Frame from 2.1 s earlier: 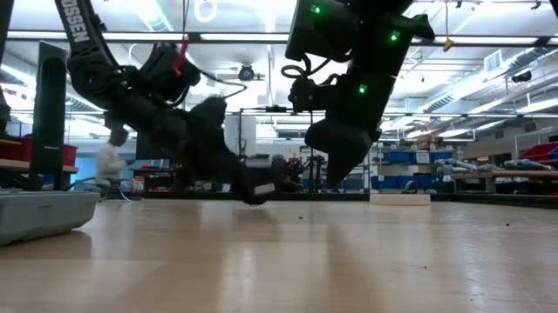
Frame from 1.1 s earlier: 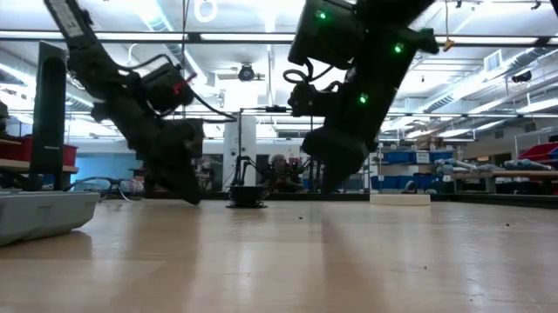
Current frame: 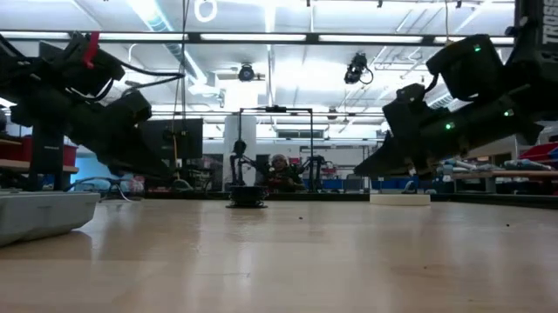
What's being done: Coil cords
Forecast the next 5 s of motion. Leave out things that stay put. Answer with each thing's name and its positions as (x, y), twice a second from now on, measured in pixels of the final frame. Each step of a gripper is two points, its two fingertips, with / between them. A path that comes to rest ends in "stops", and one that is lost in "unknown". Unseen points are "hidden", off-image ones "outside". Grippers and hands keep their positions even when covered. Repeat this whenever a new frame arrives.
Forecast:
robot's left gripper: (168, 176)/(169, 173) (172, 170)/(174, 169) (172, 171)/(174, 169) (172, 170)/(174, 169) (172, 170)/(174, 169) (185, 145)/(188, 142) (195, 105)/(198, 97) (195, 96)/(197, 87) (194, 104)/(198, 93) (193, 110)/(200, 84) (208, 114)/(220, 94)
robot's right gripper: (354, 172)/(355, 172) (355, 183)/(355, 183) (351, 177)/(351, 177) (289, 135)/(290, 136) (266, 129)/(271, 131) (275, 143)/(281, 145) (271, 138)/(276, 141) (268, 135)/(273, 138) (268, 135)/(273, 138) (263, 129)/(269, 133) (249, 105)/(255, 110)

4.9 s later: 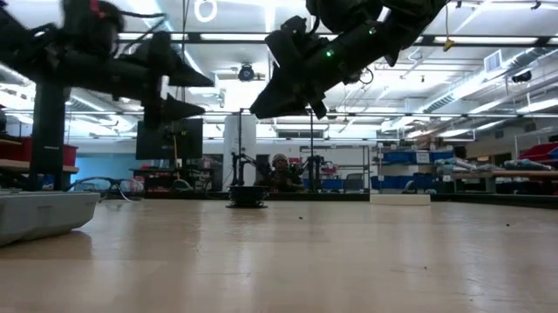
robot's left gripper: (205, 109)/(213, 84) (221, 123)/(232, 111) (213, 136)/(224, 125) (213, 135)/(224, 124) (213, 135)/(225, 124) (213, 135)/(224, 124) (213, 135)/(225, 124) (212, 135)/(225, 124) (220, 161)/(232, 149) (231, 194)/(242, 186) (230, 198)/(241, 192)
robot's right gripper: (251, 109)/(257, 115) (250, 118)/(256, 123) (224, 176)/(232, 174) (215, 176)/(223, 173) (209, 173)/(211, 172) (209, 174)/(213, 173) (210, 173)/(215, 171) (215, 180)/(216, 180) (227, 176)/(227, 176) (225, 174)/(225, 174) (245, 182)/(245, 182)

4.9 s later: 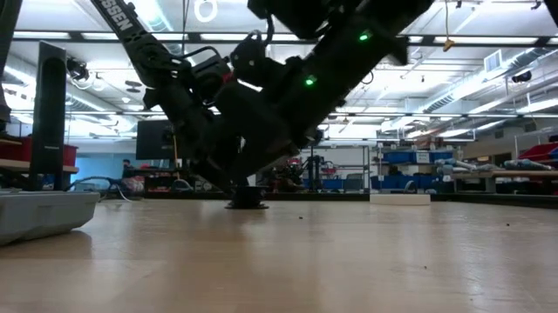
black spool: (247, 197) (243, 195) (240, 193) (236, 191) (244, 196) (248, 198) (243, 198) (236, 198) (233, 197) (229, 197) (225, 197)
black cord: (245, 197) (285, 198) (326, 200) (366, 202) (374, 207) (379, 210) (379, 209) (374, 203) (369, 199) (372, 207) (366, 210)
robot's left gripper: (232, 197)/(243, 190) (226, 200)/(236, 195) (228, 199)/(238, 193) (226, 199)/(237, 192) (227, 187)/(237, 181) (232, 190)/(242, 182) (235, 196)/(244, 191) (227, 198)/(237, 196) (225, 199)/(235, 197) (220, 198)/(231, 195) (217, 198)/(226, 195)
robot's right gripper: (234, 175)/(234, 175) (368, 208)/(368, 208) outside (462, 138)/(469, 139) (268, 127)/(281, 131) (249, 189)/(260, 193) (256, 215)/(260, 215) (420, 249)/(420, 249) outside (318, 165)/(329, 170) (233, 217)/(243, 217)

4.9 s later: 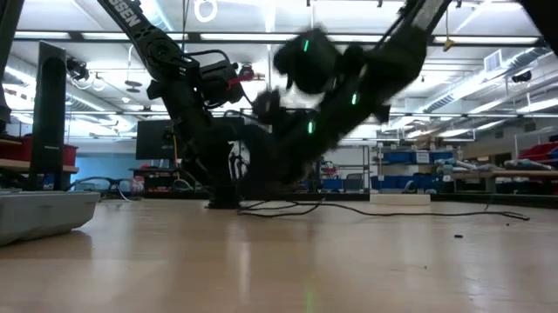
black cord: (366, 210) (366, 210) (369, 210) (401, 215) (429, 218) (432, 217) (432, 217) (440, 219) (448, 217) stops
robot's right gripper: (233, 194)/(243, 195) (245, 229)/(246, 228) (245, 227)/(245, 227) (380, 214)/(380, 214) (511, 148)/(513, 148) (247, 170)/(258, 172) (303, 226)/(303, 226) outside (436, 163)/(437, 163) (274, 120)/(281, 125) (287, 215)/(292, 215)

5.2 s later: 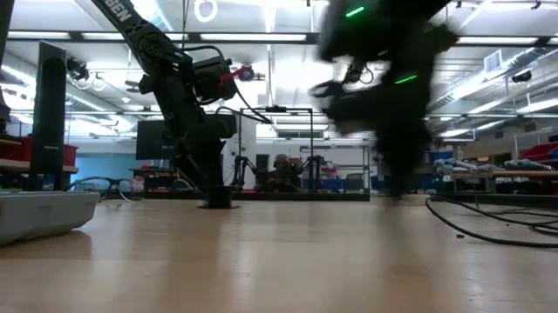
black cord: (453, 217) (453, 217) (449, 214) (427, 210) (449, 215) (460, 217) (438, 209) (434, 206) (437, 204) stops
robot's right gripper: (393, 222)/(393, 222) outside (406, 166)/(412, 171) (254, 216)/(264, 217) (330, 223)/(330, 223) outside (282, 181)/(286, 182) (257, 227)/(265, 225) (364, 231)/(364, 231) outside (284, 137)/(289, 140)

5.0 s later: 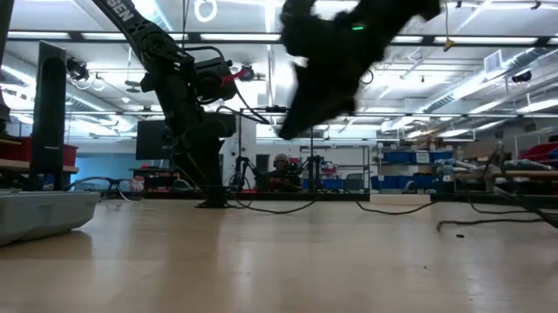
black spool: (215, 197) (215, 197) (214, 197) (212, 197) (211, 197) (211, 197) (212, 197) (224, 198) (243, 198) (262, 199) (264, 199)
black cord: (440, 204) (440, 205) (440, 206) (456, 204) (459, 208) (440, 206) (442, 205) (447, 203) (444, 197) (441, 192) (444, 192)
robot's left gripper: (207, 192)/(217, 189) (206, 192)/(216, 190) (207, 192)/(216, 189) (201, 192)/(211, 192) (202, 192)/(211, 192) (207, 178)/(216, 175) (199, 186)/(208, 184) (202, 185)/(210, 183) (234, 172)/(241, 159) (245, 184)/(253, 173) (249, 188)/(257, 180)
robot's right gripper: (284, 137)/(289, 140) (250, 183)/(257, 180) (247, 202)/(248, 202) (453, 203)/(453, 203) outside (300, 150)/(312, 154) (220, 213)/(229, 210) (333, 170)/(333, 170) (296, 165)/(296, 165) (283, 162)/(283, 162) (275, 159)/(275, 159)

